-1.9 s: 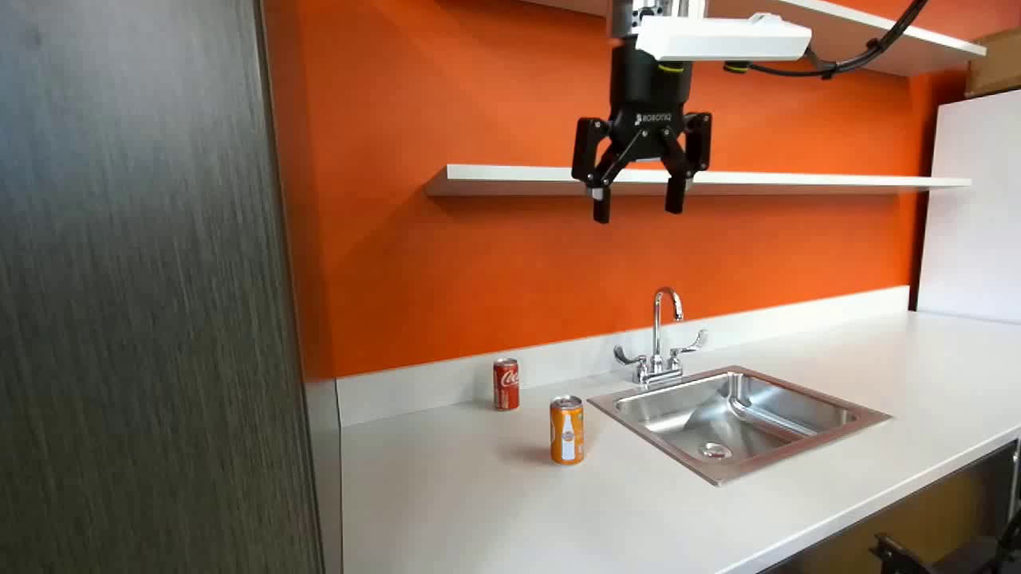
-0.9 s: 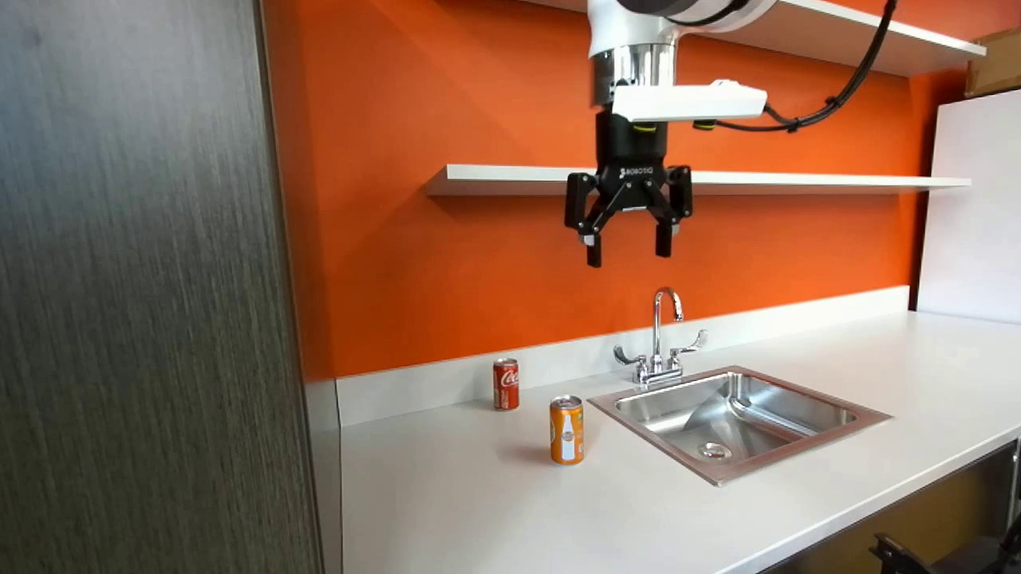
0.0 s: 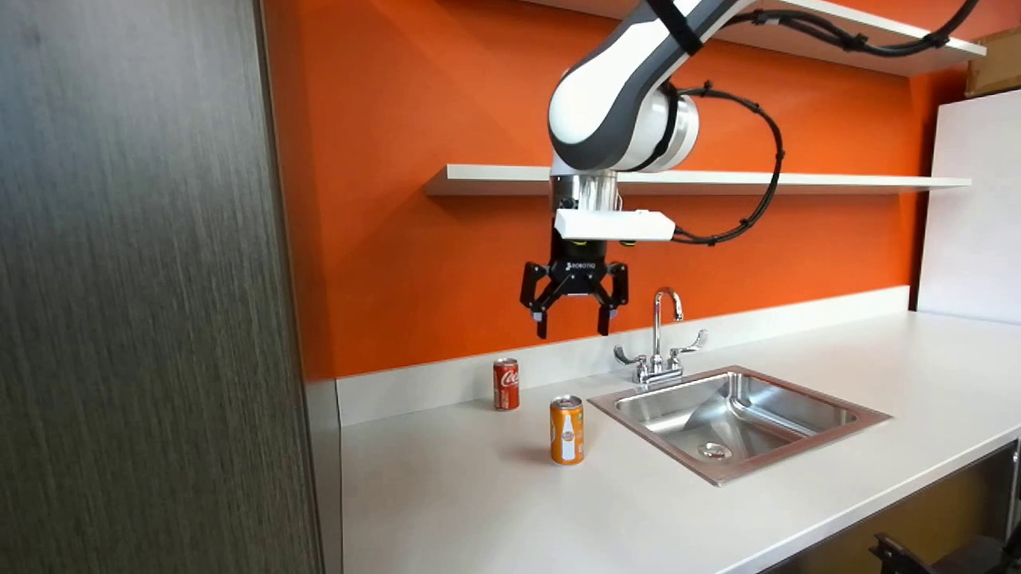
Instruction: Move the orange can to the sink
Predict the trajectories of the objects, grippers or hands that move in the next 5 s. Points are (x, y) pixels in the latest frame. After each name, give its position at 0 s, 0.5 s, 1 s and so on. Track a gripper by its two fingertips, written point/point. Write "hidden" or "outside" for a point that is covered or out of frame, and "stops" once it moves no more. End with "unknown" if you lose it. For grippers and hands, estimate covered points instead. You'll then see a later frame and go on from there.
orange soda can: (566, 431) (566, 431) (566, 431) (566, 431) (566, 431) (566, 431) (567, 431) (567, 431) (568, 431) (562, 420) (556, 396)
gripper: (600, 332)/(545, 337) (593, 354)/(542, 358) (594, 368)/(547, 376) (591, 380)/(544, 389) (588, 391)/(541, 401) (591, 401)/(544, 411) (592, 409)/(545, 420) (594, 410)/(547, 419) (585, 417)/(554, 424) (580, 412)/(548, 418) (573, 383)/(541, 387)

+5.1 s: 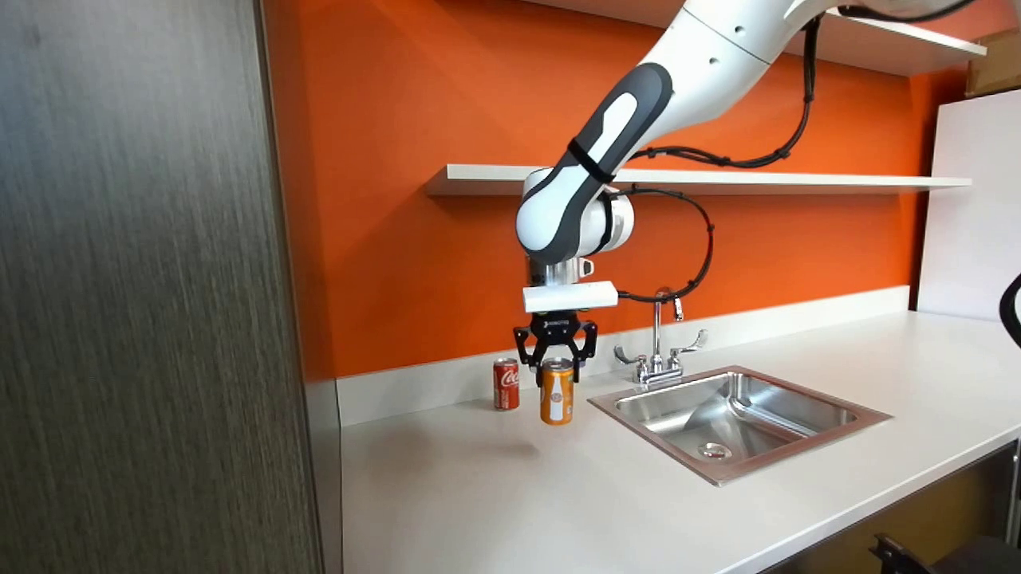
orange soda can: (555, 392) (587, 382) (636, 387) (675, 394) (699, 400) (705, 399) (703, 397) (698, 400) (691, 418) (690, 430) (690, 438)
gripper: (574, 381)/(542, 385) (602, 371)/(569, 374) (657, 377)/(624, 377) (697, 386)/(661, 381) (724, 394)/(687, 387) (728, 392)/(691, 384) (725, 393)/(689, 385) (718, 393)/(685, 386) (709, 412)/(678, 405) (707, 436)/(678, 428) (706, 443)/(678, 435)

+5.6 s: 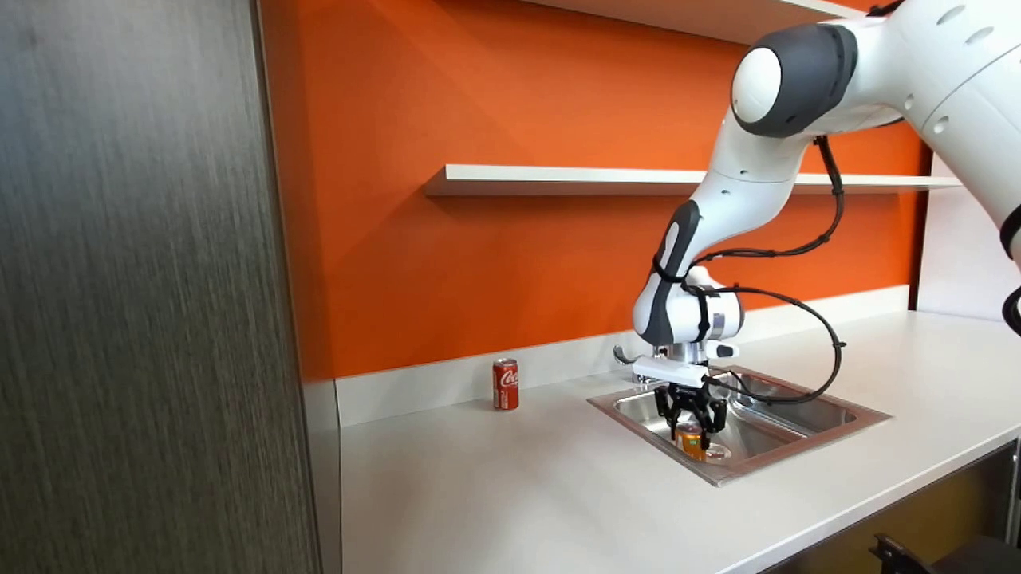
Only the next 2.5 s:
gripper: (706, 448)/(678, 441) (713, 443)/(671, 432) (719, 428)/(676, 418) (735, 408)/(685, 407) (736, 398)/(684, 408) (743, 401)/(698, 421)

